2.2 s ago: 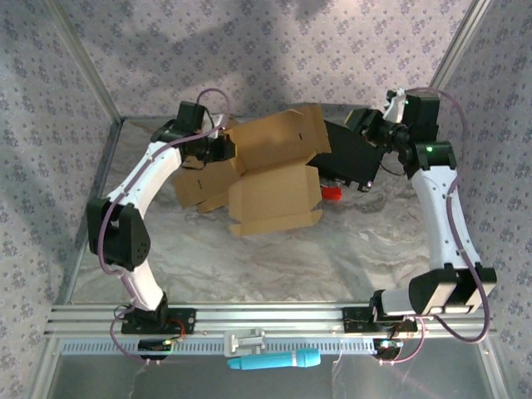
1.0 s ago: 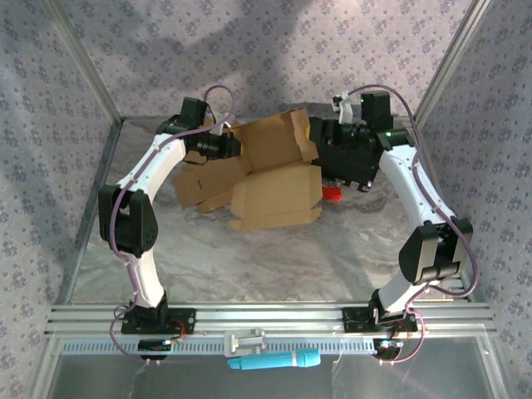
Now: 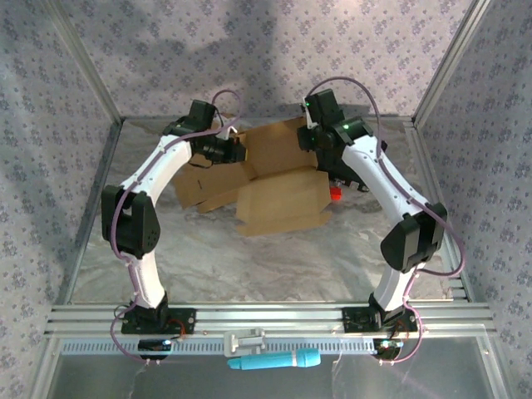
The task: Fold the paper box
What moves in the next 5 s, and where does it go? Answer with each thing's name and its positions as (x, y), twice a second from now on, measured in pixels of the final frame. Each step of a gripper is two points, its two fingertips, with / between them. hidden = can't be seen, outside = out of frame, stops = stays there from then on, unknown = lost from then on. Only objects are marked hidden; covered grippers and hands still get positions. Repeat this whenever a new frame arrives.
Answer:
brown cardboard box: (283, 179) (280, 189) (278, 199) (274, 209) (273, 213) (273, 217) (272, 213) (271, 212) (270, 214) (268, 210) (261, 211)
robot's left gripper: (246, 158)/(246, 158) (250, 161)/(250, 161) (250, 172)/(251, 172) (246, 197)/(249, 197) (249, 196)/(249, 196) (246, 199)/(247, 199) (244, 202)/(254, 200) (244, 201)/(246, 200) (243, 202)/(246, 201) (215, 163)/(232, 157) (180, 219)/(189, 214)
robot's right gripper: (305, 138)/(315, 136) (317, 137)/(318, 137) (316, 153)/(317, 152) (310, 185)/(311, 185) (309, 184)/(310, 184) (308, 187)/(309, 187) (308, 188)/(309, 188) (308, 189)/(309, 189) (307, 192)/(308, 192) (312, 209)/(313, 209) (299, 238)/(300, 239)

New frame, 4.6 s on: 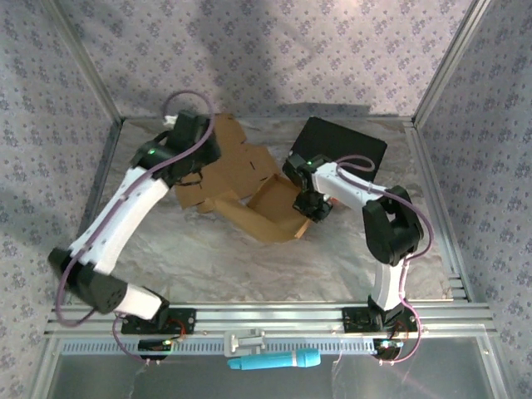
brown cardboard box: (268, 209) (259, 211) (249, 218) (257, 217) (264, 218) (267, 221) (272, 223) (286, 225) (292, 219) (293, 219) (299, 212)
robot's left gripper: (195, 155)/(212, 148) (186, 229)/(195, 224) (210, 224)/(218, 219) (217, 214)/(225, 209) (226, 205)/(233, 200) (228, 200)/(237, 194) (211, 190)/(223, 183) (209, 209)/(223, 206) (231, 210)/(246, 213) (246, 211)/(260, 218) (253, 204)/(258, 207)
robot's right gripper: (313, 218)/(314, 219) (293, 241)/(294, 242) (270, 241)/(275, 255) (255, 183)/(269, 196) (236, 185)/(252, 188) (244, 190)/(247, 191) (279, 185)/(279, 185) (289, 190)/(290, 190) (302, 182)/(302, 188) (321, 172)/(322, 182) (341, 166)/(353, 169)

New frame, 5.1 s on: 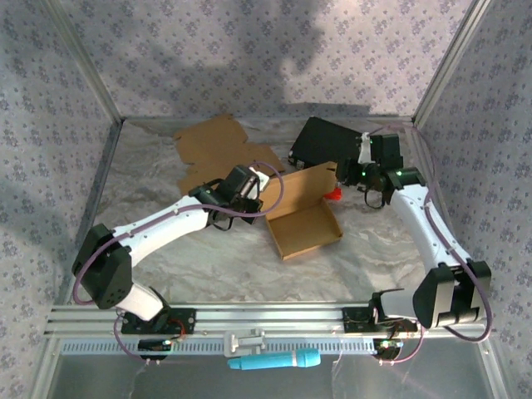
brown cardboard box: (300, 211) (296, 207) (290, 205) (288, 203) (287, 199) (284, 196) (285, 203) (286, 210) (286, 217) (285, 226) (288, 221)
robot's left gripper: (254, 205)/(257, 206) (254, 201)/(254, 201) (246, 199)/(247, 199) (245, 196)/(245, 197) (247, 194)/(247, 194) (247, 181)/(247, 181) (248, 191)/(248, 191) (254, 197)/(254, 197) (256, 208)/(257, 208) (251, 213)/(251, 213) (252, 216)/(252, 216)
robot's right gripper: (339, 170)/(351, 172) (332, 181)/(346, 176) (330, 176)/(342, 170) (321, 173)/(329, 167) (319, 171)/(321, 170) (313, 167)/(314, 167) (314, 181)/(315, 181) (318, 191)/(318, 191) (321, 200)/(321, 200) (319, 212)/(319, 212) (321, 218)/(326, 218)

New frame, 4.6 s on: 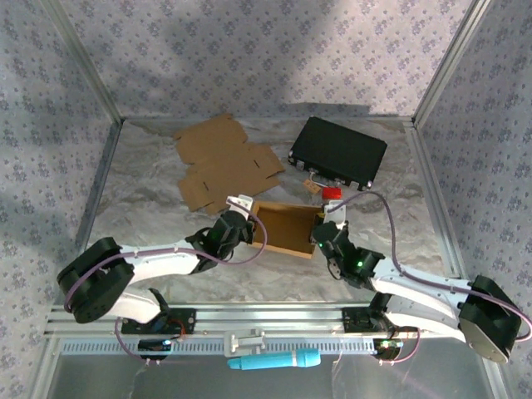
brown cardboard box: (285, 228) (288, 218) (292, 209) (295, 199) (295, 199) (295, 199) (295, 202) (295, 202) (295, 208) (296, 214) (297, 215)
robot's left gripper: (250, 214)/(251, 214) (252, 217)/(252, 217) (248, 221)/(248, 221) (215, 134)/(231, 132) (241, 133)/(252, 125) (261, 159)/(272, 150) (262, 174)/(274, 164) (265, 169)/(275, 161) (269, 178)/(280, 170) (272, 179)/(283, 171) (267, 180)/(279, 171)
robot's right gripper: (321, 214)/(321, 214) (319, 217)/(332, 218) (325, 217)/(341, 220) (374, 162)/(387, 173) (340, 167)/(349, 182) (332, 177)/(340, 194) (329, 181)/(335, 199) (327, 183)/(334, 200) (325, 182)/(332, 198) (334, 186)/(341, 201) (334, 202)/(342, 217)

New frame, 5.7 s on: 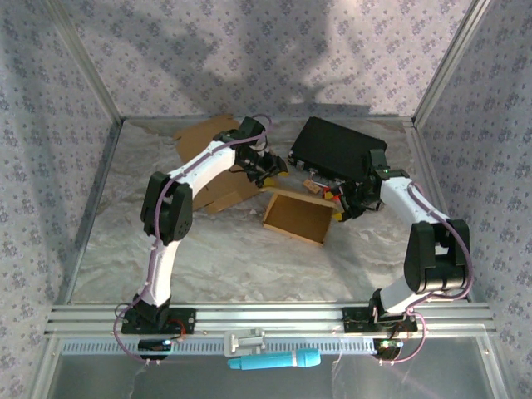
robot's left gripper: (274, 185)/(286, 176) (276, 186)/(287, 177) (244, 188)/(256, 178) (262, 202)/(274, 192) (250, 198)/(263, 187) (259, 190)/(272, 180) (257, 195)/(270, 186) (265, 195)/(278, 186) (272, 194)/(282, 185) (270, 207)/(279, 201) (268, 213)/(277, 208)
robot's right gripper: (327, 200)/(333, 214) (325, 198)/(329, 208) (324, 198)/(328, 208) (325, 199)/(328, 209) (325, 199)/(328, 208) (324, 198)/(328, 207) (324, 198)/(327, 206) (324, 198)/(327, 206) (324, 198)/(327, 205) (324, 201)/(328, 208) (324, 209)/(329, 215)

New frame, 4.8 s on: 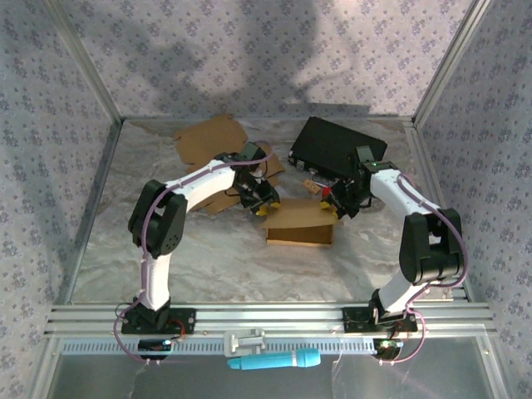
brown cardboard box: (299, 221) (299, 224) (298, 226) (294, 229) (292, 230) (291, 228) (289, 223) (289, 217) (287, 211) (291, 219) (296, 226)
robot's left gripper: (268, 212)/(277, 207) (268, 216)/(276, 212) (266, 216)/(275, 213) (261, 215)/(273, 209) (258, 218)/(268, 214) (260, 223)/(266, 220) (257, 219)/(258, 219) (257, 218)/(258, 217) (247, 190)/(258, 190) (268, 213)/(275, 234) (271, 216)/(274, 237)
robot's right gripper: (323, 208)/(328, 214) (325, 214)/(332, 219) (328, 219)/(337, 225) (328, 229)/(336, 233) (327, 229)/(334, 232) (326, 221)/(339, 230) (313, 212)/(325, 222) (304, 208)/(313, 218) (305, 202)/(309, 212) (311, 211)/(315, 223) (311, 217)/(315, 230)

